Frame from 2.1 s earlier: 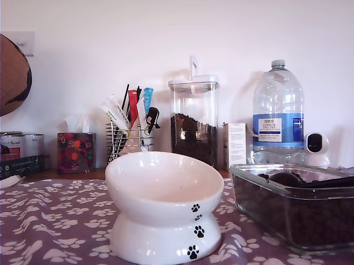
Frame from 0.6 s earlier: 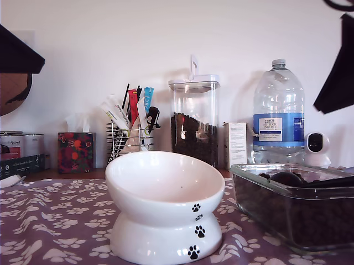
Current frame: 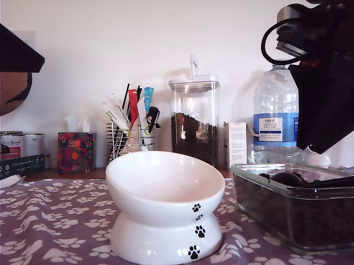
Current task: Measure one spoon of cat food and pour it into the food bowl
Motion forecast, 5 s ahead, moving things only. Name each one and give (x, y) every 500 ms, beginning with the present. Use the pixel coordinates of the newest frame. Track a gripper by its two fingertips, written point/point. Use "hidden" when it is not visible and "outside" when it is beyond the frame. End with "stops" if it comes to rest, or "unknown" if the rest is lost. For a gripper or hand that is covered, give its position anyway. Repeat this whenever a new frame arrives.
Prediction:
black measuring scoop: (318, 183) (318, 183) (312, 178) (304, 166) (307, 151) (322, 170) (319, 179) (318, 180) stops
right gripper: (300, 148)/(317, 152) (326, 188)/(342, 188) (332, 181)/(339, 182) (327, 167)/(335, 168) (333, 150)/(340, 151) (353, 170)/(353, 172) (353, 181)/(353, 183) (349, 179)/(353, 180) (335, 175)/(350, 173) (307, 53)/(315, 55) (332, 46)/(338, 50)

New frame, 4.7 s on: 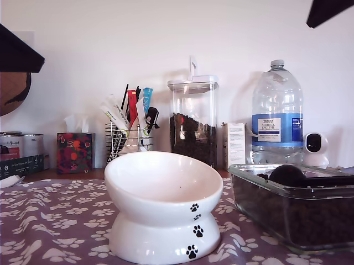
black measuring scoop: (316, 180) (316, 180) (316, 180) (316, 180) (316, 180) (316, 180) (316, 179) (312, 172) (308, 172) (316, 165) (319, 156)
right gripper: (308, 24)/(314, 27) (348, 61)/(353, 65) outside outside outside outside outside outside outside outside outside

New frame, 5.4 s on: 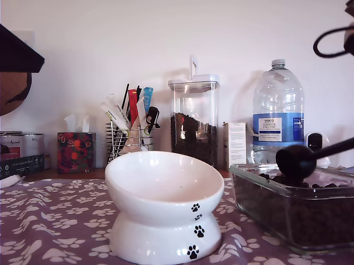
black measuring scoop: (321, 154) (319, 178) (320, 182) (320, 182) (320, 182) (320, 182) (320, 182) (320, 182) (320, 182) (319, 179) (318, 166)
left gripper: (43, 65)/(41, 66) (43, 65)/(41, 66) (43, 65)/(41, 66) (43, 64)/(41, 65) (41, 69)/(40, 70) (40, 72)/(39, 73) (40, 72)/(38, 73) stops
right gripper: outside outside outside outside (330, 68)/(336, 71) (331, 83)/(337, 86) (333, 107)/(339, 109) (335, 132)/(342, 134) (339, 161)/(346, 163) (342, 182)/(350, 184) (345, 170)/(351, 173)

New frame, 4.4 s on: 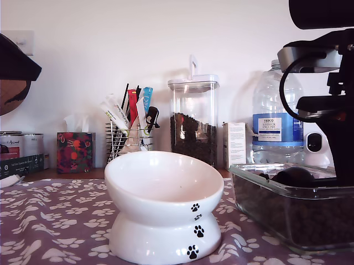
black measuring scoop: (320, 182) (318, 168) (316, 155) (316, 155) (319, 172) (322, 181) (325, 185) (325, 185) (324, 186) (322, 186) (319, 185)
right gripper: (341, 185)/(350, 187) (344, 172)/(351, 175) (347, 158)/(353, 161) (351, 153)/(353, 156) (353, 163)/(353, 165) (353, 169)/(353, 171) (353, 176)/(353, 179) (353, 178)/(353, 181) (353, 180)/(353, 183) (353, 182)/(353, 185) (349, 182)/(353, 185)

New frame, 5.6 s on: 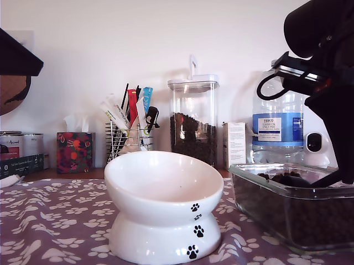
black measuring scoop: (318, 184) (313, 182) (312, 172) (317, 158) (304, 140) (278, 120) (225, 122) (213, 141) (213, 154) (215, 143) (214, 119)
portion of brown kibble: (291, 189) (288, 188) (288, 181) (294, 168) (281, 151) (253, 131) (200, 133) (183, 151) (176, 164) (177, 179) (177, 196)
left gripper: (41, 70)/(39, 71) (41, 70)/(39, 71) (43, 78)/(42, 79) (51, 76)/(49, 77) (59, 79)/(57, 80) (66, 92)/(64, 93) (63, 97)/(61, 98) (51, 90)/(49, 91) (46, 88)/(44, 89) stops
right gripper: (341, 178)/(349, 183) (335, 177)/(350, 182) (333, 164)/(348, 171) (342, 146)/(351, 152) (333, 126)/(339, 132) (305, 107)/(314, 113) (242, 113)/(251, 121) (229, 141)/(240, 148) (231, 160)/(242, 162) (236, 147)/(246, 150) (236, 117)/(246, 124)

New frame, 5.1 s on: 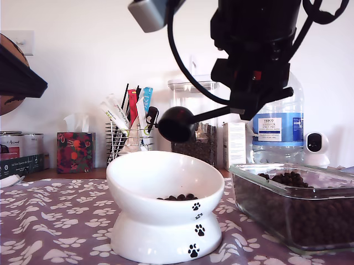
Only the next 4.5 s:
black measuring scoop: (213, 114) (241, 119) (268, 124) (295, 130) (312, 165) (320, 183) stops
white paw-print bowl: (165, 206) (172, 204) (178, 202) (184, 200) stops
portion of brown kibble: (178, 199) (184, 198) (191, 196) (198, 194) stops
purple paw-print cloth: (158, 223) (161, 222) (165, 222) (169, 221) stops
left gripper: (45, 90)/(43, 91) (44, 92)/(42, 93) (43, 94)/(42, 95) (43, 96)/(41, 97) (43, 96)/(41, 97) (48, 71)/(46, 73) outside outside outside outside
right gripper: (236, 111)/(246, 119) (264, 119)/(275, 124) (293, 126)/(303, 129) (321, 134)/(331, 135) (325, 146)/(339, 145) (276, 118)/(285, 119) (266, 89)/(270, 91) (294, 77)/(298, 79) outside outside

